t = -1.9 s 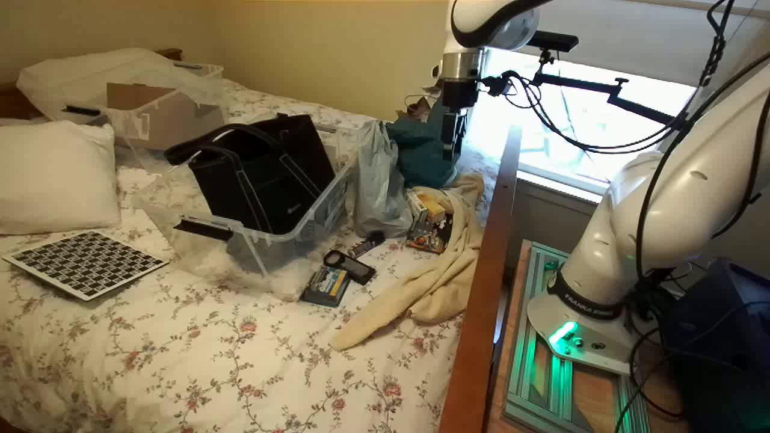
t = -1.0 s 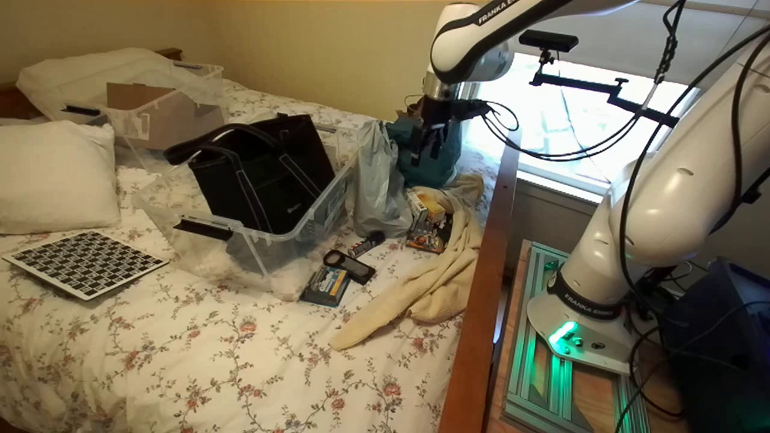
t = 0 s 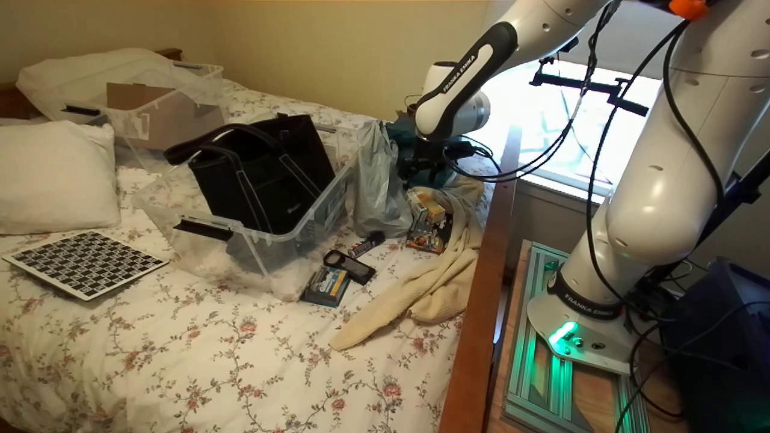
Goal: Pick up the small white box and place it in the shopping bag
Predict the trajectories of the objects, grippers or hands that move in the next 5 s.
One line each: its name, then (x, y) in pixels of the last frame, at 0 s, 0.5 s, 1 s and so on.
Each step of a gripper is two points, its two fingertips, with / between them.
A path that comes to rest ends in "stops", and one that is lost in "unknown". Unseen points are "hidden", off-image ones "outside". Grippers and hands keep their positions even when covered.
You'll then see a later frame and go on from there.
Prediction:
small white box: (425, 206) (425, 206) (425, 206) (425, 206) (425, 207) (425, 206) (430, 194) (433, 175) (427, 156) (415, 139) (405, 131)
gripper: (430, 183)/(407, 188) (435, 190)/(411, 196) (430, 197)/(406, 201) (420, 201)/(406, 203) (415, 201)/(411, 202) (414, 199)/(413, 199) (423, 188)/(422, 188) (432, 169)/(431, 169) (428, 153)/(427, 153) (419, 138)/(418, 139) (406, 129)/(405, 130)

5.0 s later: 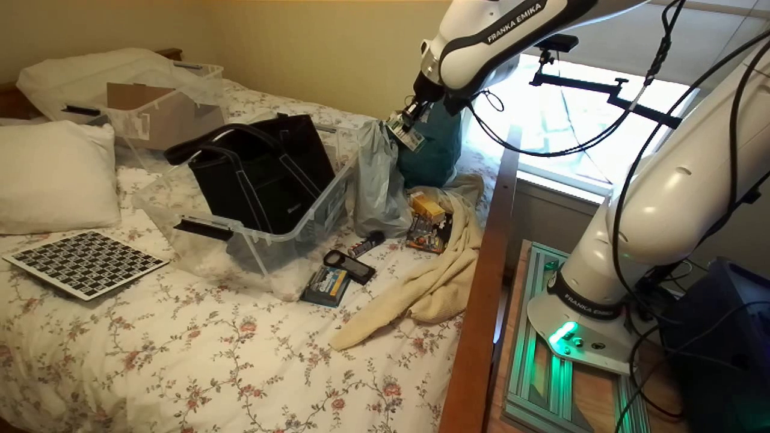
small white box: (405, 131) (403, 131) (381, 120) (342, 109) (321, 106) (313, 116) (292, 128) (272, 140) (262, 146) (256, 152) (255, 159)
gripper: (406, 129)/(405, 130) (405, 129)/(405, 130) (384, 118)/(384, 119) (344, 105)/(344, 106) (324, 102)/(323, 103) (316, 113)/(316, 114) (291, 124)/(291, 125) (274, 138)/(274, 139) (266, 143)/(266, 144) (258, 152)/(258, 153) (259, 160)/(259, 161)

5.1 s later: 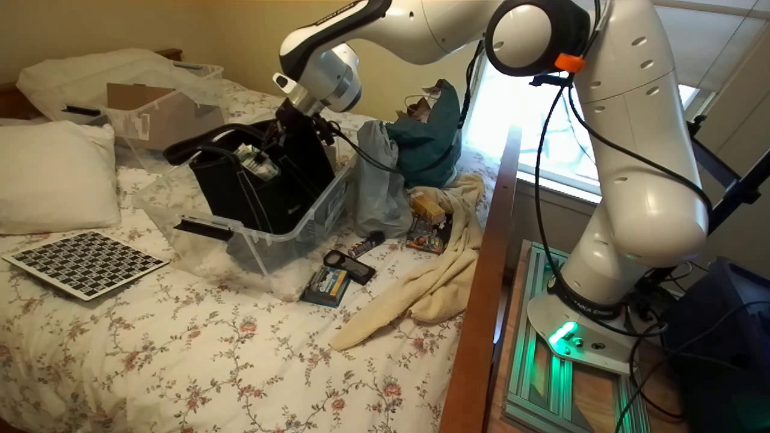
gripper: (259, 161)/(259, 162) (257, 160)/(257, 166) (255, 150)/(255, 164) (254, 146)/(252, 163) (268, 132)/(262, 151) (277, 150)/(271, 168) (277, 155)/(271, 172) (278, 165)/(272, 181) (280, 172)/(274, 185) (281, 177)/(275, 185) (279, 180)/(273, 184)

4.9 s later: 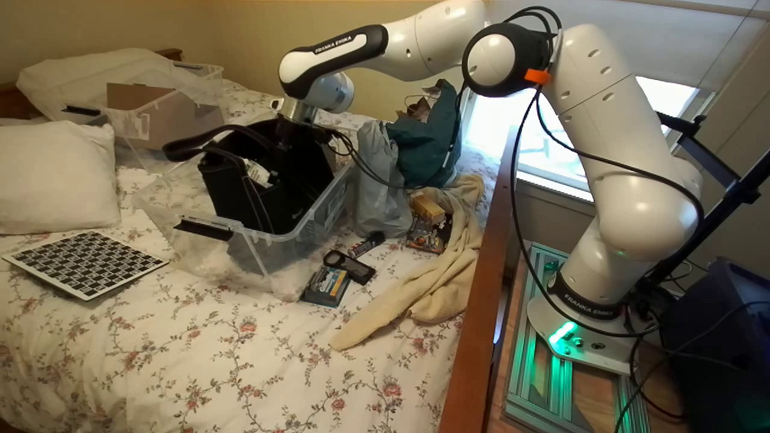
gripper: (280, 179)/(273, 184) (280, 178)/(274, 182) (265, 152)/(256, 158) (277, 158)/(275, 170) (279, 160)/(283, 174) (278, 163)/(290, 177) (280, 167)/(300, 180) (284, 178)/(307, 188) (286, 182)/(299, 188) (277, 181)/(301, 191) (277, 185)/(291, 192)

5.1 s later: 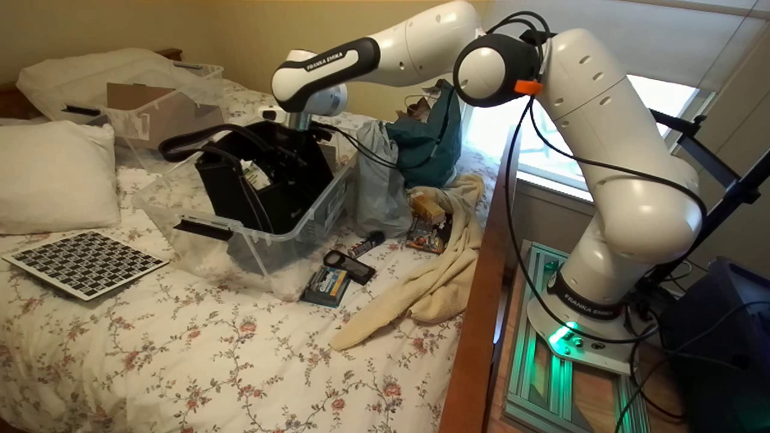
small white box: (256, 174) (256, 162) (257, 150) (261, 154) (262, 159) stops
gripper: (277, 186)/(288, 191) (277, 180)/(278, 181) (273, 164)/(274, 165) (275, 160)/(278, 165) (272, 130)/(280, 148) (274, 133)/(279, 155) (271, 139)/(268, 155) (257, 146)/(254, 151) (247, 146)/(247, 146) (250, 145)/(250, 145) (259, 154)/(258, 154)

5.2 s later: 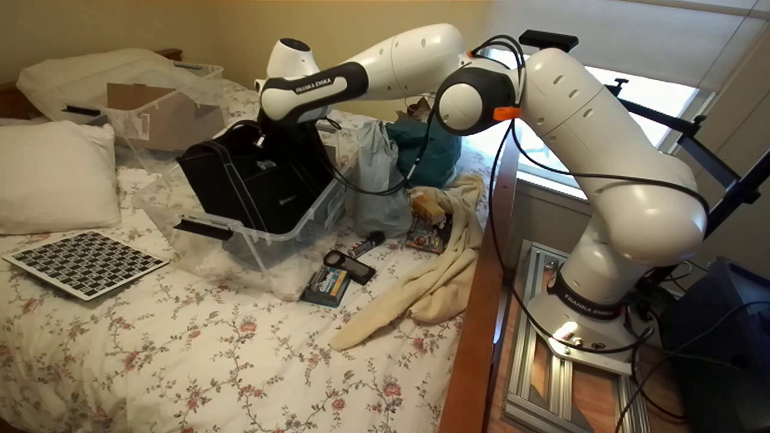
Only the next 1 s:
gripper: (261, 158)/(261, 158) (263, 141)/(260, 144) (270, 126)/(263, 138)

